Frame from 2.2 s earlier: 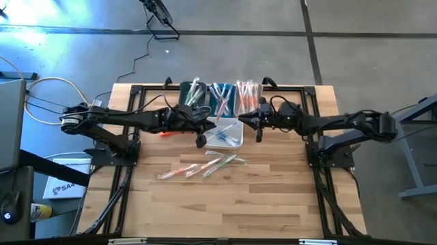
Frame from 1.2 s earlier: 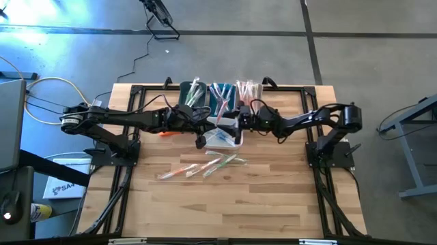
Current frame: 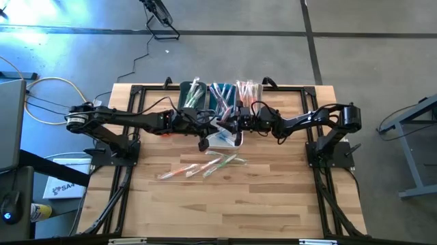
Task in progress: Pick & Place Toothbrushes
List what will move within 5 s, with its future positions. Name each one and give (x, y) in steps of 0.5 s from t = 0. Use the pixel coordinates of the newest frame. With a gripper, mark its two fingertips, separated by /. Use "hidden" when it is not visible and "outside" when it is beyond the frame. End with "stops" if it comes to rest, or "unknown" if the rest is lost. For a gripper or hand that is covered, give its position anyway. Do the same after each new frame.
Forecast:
wrapped red toothbrush: (226, 115) (226, 115) (226, 115) (226, 115) (226, 115) (226, 114) (227, 111) (228, 109) (236, 103) (241, 99) (241, 99)
robot's left gripper: (219, 128)/(219, 129) (219, 128)/(219, 128) (218, 125)/(219, 128) (218, 124)/(219, 129) (217, 124)/(219, 129) (216, 123)/(217, 129) (198, 115)/(200, 121) (182, 113)/(184, 118) (175, 112)/(177, 117) stops
robot's right gripper: (217, 124)/(217, 121) (217, 122)/(217, 121) (217, 122)/(217, 121) (217, 122)/(217, 121) (218, 121)/(218, 121) (218, 119)/(218, 118) (218, 119)/(218, 119) (223, 108)/(223, 108) (239, 95)/(239, 94) (238, 97)/(239, 96) (238, 100)/(239, 100)

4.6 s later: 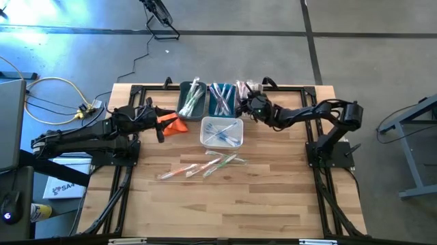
robot's right gripper: (238, 98)/(238, 98) (239, 100)/(239, 100) (237, 100)/(241, 99) (237, 96)/(240, 93) (232, 119)/(232, 116) (231, 121)/(231, 118) (231, 124)/(233, 121) (234, 125)/(236, 121) (238, 128)/(240, 124) (242, 146)/(244, 142) (236, 150)/(237, 146)

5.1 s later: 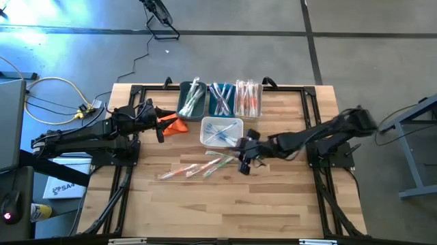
wrapped green toothbrush: (220, 165) (220, 165) (220, 165) (220, 165) (219, 163) (220, 163) (220, 163) (219, 162) (213, 150) (211, 132) (208, 121)
wrapped pink toothbrush: (203, 167) (203, 167) (203, 167) (203, 167) (203, 165) (201, 163) (199, 159) stops
wrapped orange toothbrush: (178, 171) (178, 171) (178, 171) (178, 171) (178, 171) (175, 166) (173, 163) stops
robot's right gripper: (233, 154)/(234, 150) (225, 161)/(226, 157) (226, 164)/(227, 161) (228, 162)/(228, 158) (229, 162)/(229, 159) (229, 164)/(229, 160) (229, 164)/(229, 163) (229, 165)/(229, 165) (226, 152)/(226, 152) (224, 133)/(224, 132) (220, 124)/(220, 124)

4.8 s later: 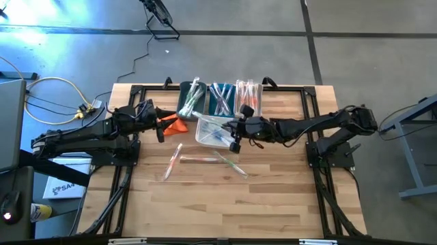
wrapped green toothbrush: (210, 120) (205, 121) (200, 122) (198, 121) (196, 126) stops
robot's left gripper: (176, 112)/(178, 117) (191, 116)/(192, 121) (195, 118)/(194, 125) (195, 119)/(194, 125) (195, 122)/(195, 128) (195, 126)/(193, 132) (195, 125)/(193, 131) (194, 126)/(193, 132) stops
robot's right gripper: (223, 126)/(223, 126) (217, 125)/(217, 124) (215, 127)/(215, 127) (213, 127)/(213, 126) (209, 131)/(209, 130) (209, 129)/(209, 129) (209, 133)/(209, 132) (205, 135)/(205, 135) (205, 134)/(205, 133) stops

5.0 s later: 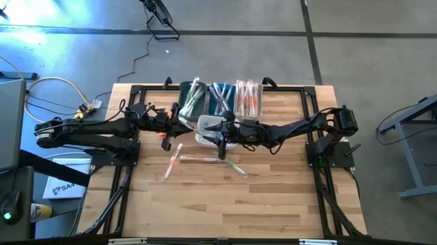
wrapped green toothbrush: (194, 127) (193, 114) (190, 100) (190, 94) (192, 94) (193, 95) (193, 95) (196, 98) stops
robot's left gripper: (194, 129)/(194, 129) (193, 116)/(193, 117) (191, 101)/(191, 101) (191, 92)/(191, 92) (193, 92)/(193, 92) (194, 94)/(195, 95) (188, 87)/(193, 90) (189, 87)/(194, 91) (190, 95)/(193, 99) (183, 109)/(183, 111) (179, 131)/(179, 132)
robot's right gripper: (204, 137)/(205, 130) (222, 137)/(225, 126) (225, 138)/(227, 129) stops

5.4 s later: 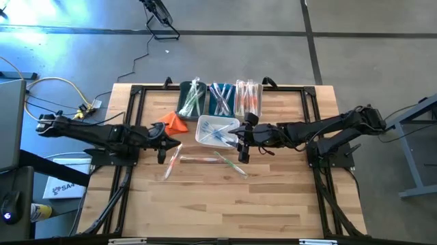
robot's left gripper: (181, 142)/(181, 142) (182, 149)/(182, 149) (181, 152)/(181, 152) (164, 156)/(164, 156) (168, 158)/(170, 160) (169, 157)/(174, 162) (171, 158)/(176, 162) (171, 157)/(176, 162) (171, 158)/(176, 162) (173, 158)/(178, 162) (168, 160)/(173, 164)
robot's right gripper: (227, 142)/(229, 133) (229, 142)/(230, 133) (231, 133)/(233, 125) stops

